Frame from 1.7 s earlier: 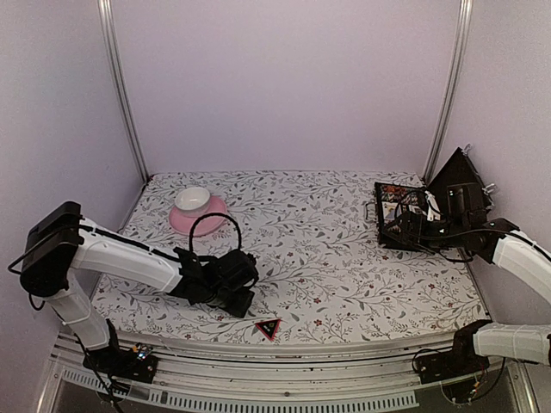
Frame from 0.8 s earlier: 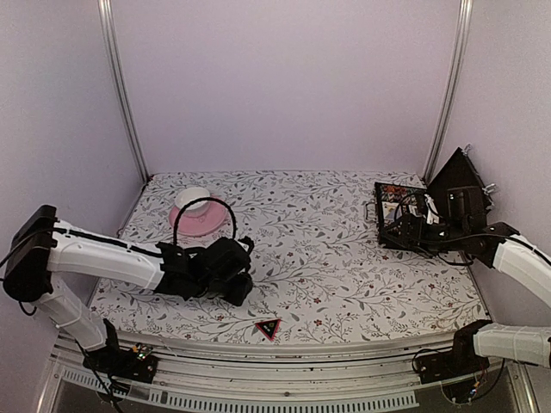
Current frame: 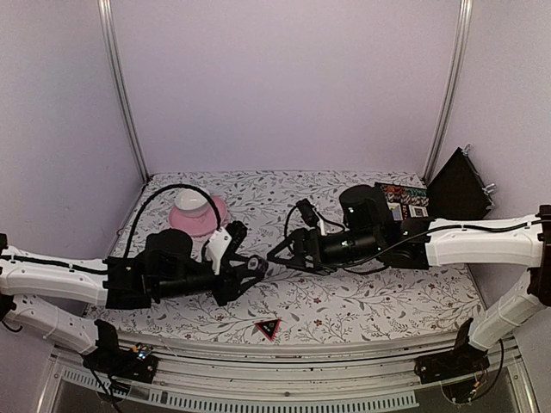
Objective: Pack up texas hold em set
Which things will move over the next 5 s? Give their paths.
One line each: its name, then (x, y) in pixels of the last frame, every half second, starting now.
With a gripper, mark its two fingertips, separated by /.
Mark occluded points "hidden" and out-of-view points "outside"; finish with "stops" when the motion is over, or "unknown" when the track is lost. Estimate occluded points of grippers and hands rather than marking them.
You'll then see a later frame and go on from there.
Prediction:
dark round poker chip: (256, 264) (259, 269) (270, 268) (287, 262) hidden hidden hidden hidden hidden hidden hidden
robot's left gripper: (253, 264)/(263, 275) (256, 268)/(265, 279) (256, 268)/(267, 283) (208, 203)/(237, 223) (146, 181)/(177, 192) (143, 184)/(174, 196) (147, 185)/(177, 198) (149, 187)/(180, 200) (151, 188)/(180, 201) (151, 188)/(181, 201) (158, 197)/(188, 211)
robot's right gripper: (269, 258)/(288, 265) (252, 270)/(267, 275) (255, 269)/(262, 270) (348, 223)/(355, 224) (421, 229)/(428, 230) (435, 231)/(442, 232) (433, 229)/(440, 230) (431, 235)/(437, 236) (430, 235)/(442, 237) (428, 231)/(442, 234) (356, 219)/(383, 220)

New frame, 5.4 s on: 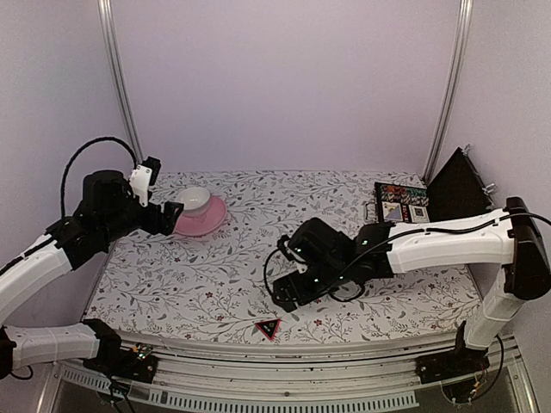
robot's right gripper: (274, 299)/(306, 285) (253, 329)/(282, 307) (256, 338)/(283, 315) (258, 337)/(280, 317) (260, 335)/(278, 318) (267, 323)/(285, 308) (334, 243)/(354, 239) (389, 209)/(406, 211) (387, 206)/(403, 209) stops

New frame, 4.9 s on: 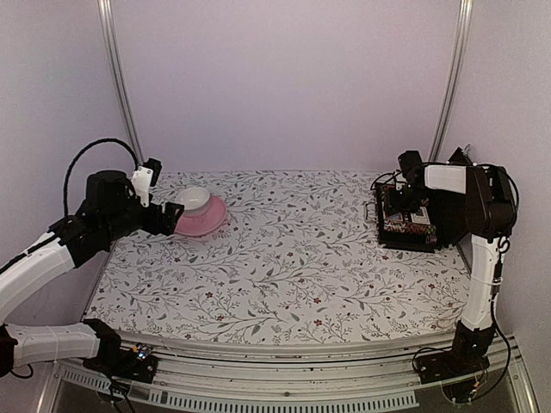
black poker case: (430, 207) (430, 207) (430, 207) (430, 207) (430, 207) (429, 207) (426, 206) (416, 209) (408, 214) stops
robot's right gripper: (387, 208)/(402, 209) (382, 207)/(403, 208) (409, 150)/(439, 154) (472, 168)/(499, 184) (479, 180)/(502, 199) (471, 182)/(494, 197) (460, 179)/(479, 193) (396, 184)/(411, 189) (387, 185)/(409, 191) (370, 202)/(391, 202) (380, 209)/(397, 207)

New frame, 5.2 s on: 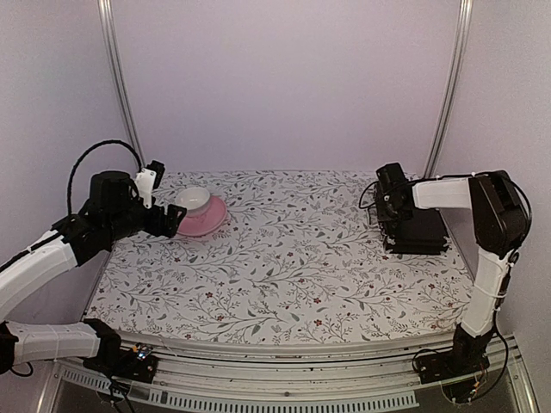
black poker case: (412, 218) (412, 219) (412, 219) (411, 219) (399, 221) (316, 243) (262, 260) (260, 261) (260, 261) (261, 261) (274, 263)
robot's left gripper: (155, 201)/(185, 211) (156, 201)/(186, 212) (156, 202)/(186, 212) (159, 205)/(189, 215) (163, 206)/(191, 216) (175, 214)/(199, 218) (183, 241)/(201, 238) (195, 234)/(204, 230) (209, 231)/(210, 230) (216, 237)/(217, 237) (232, 246)/(232, 246)
robot's right gripper: (384, 216)/(400, 215) (382, 240)/(401, 240) (412, 192)/(437, 199) (422, 197)/(441, 206) (410, 200)/(426, 205) (334, 221)/(350, 217) (286, 259)/(302, 255) (287, 262)/(305, 261) (285, 263)/(301, 263) (287, 262)/(304, 262) (294, 246)/(312, 248)

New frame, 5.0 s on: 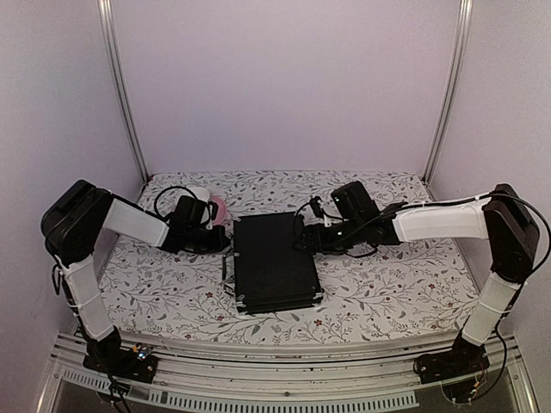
black poker case: (274, 262) (286, 267) (288, 268) (288, 268) (288, 268) (288, 268) (288, 268) (289, 268) (289, 268) (293, 268) (297, 268)
robot's left gripper: (230, 243)/(230, 243) (233, 250)/(235, 250) (225, 244)/(228, 243) (233, 248)/(234, 248) (237, 242)/(238, 242) (235, 244)/(235, 244) (234, 249)/(235, 249) (237, 245)/(238, 245) (237, 245)/(238, 245) (240, 245)/(240, 245) (247, 247)/(247, 247)
robot's right gripper: (293, 248)/(311, 249) (298, 243)/(320, 244) (252, 231)/(270, 228) (246, 241)/(261, 238) (243, 242)/(259, 238) (244, 242)/(259, 239) (244, 242)/(259, 239) (245, 241)/(260, 239) (246, 241)/(260, 239) (246, 241)/(261, 239) (250, 239)/(265, 237)

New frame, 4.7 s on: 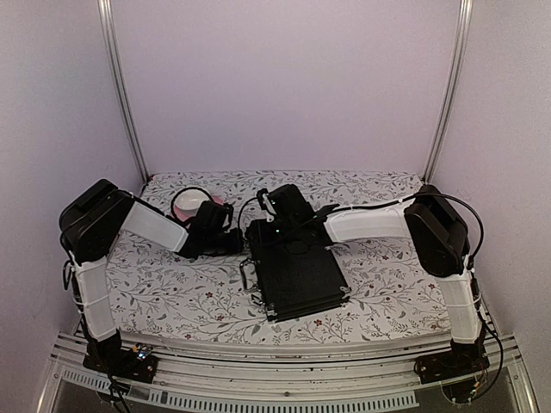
black poker case: (295, 268) (298, 268) (300, 268) (301, 268) (301, 268) (301, 268) (301, 268) (301, 268) (304, 268) (310, 267) (311, 267)
robot's left gripper: (243, 245)/(244, 245) (247, 259)/(249, 259) (242, 257)/(246, 257) (242, 252)/(245, 251) (245, 247)/(248, 246) (247, 244)/(249, 244) (249, 244)/(250, 243) (248, 243)/(249, 243) (248, 244)/(249, 244) (255, 245)/(256, 245) (237, 241)/(245, 239)
robot's right gripper: (247, 240)/(262, 238) (272, 240)/(291, 238) (327, 214)/(348, 216) (311, 234)/(329, 235) (310, 234)/(324, 235) (311, 234)/(323, 234) (310, 233)/(323, 234) (310, 231)/(322, 234) (309, 230)/(322, 233) (310, 225)/(323, 229) (314, 229)/(331, 231)

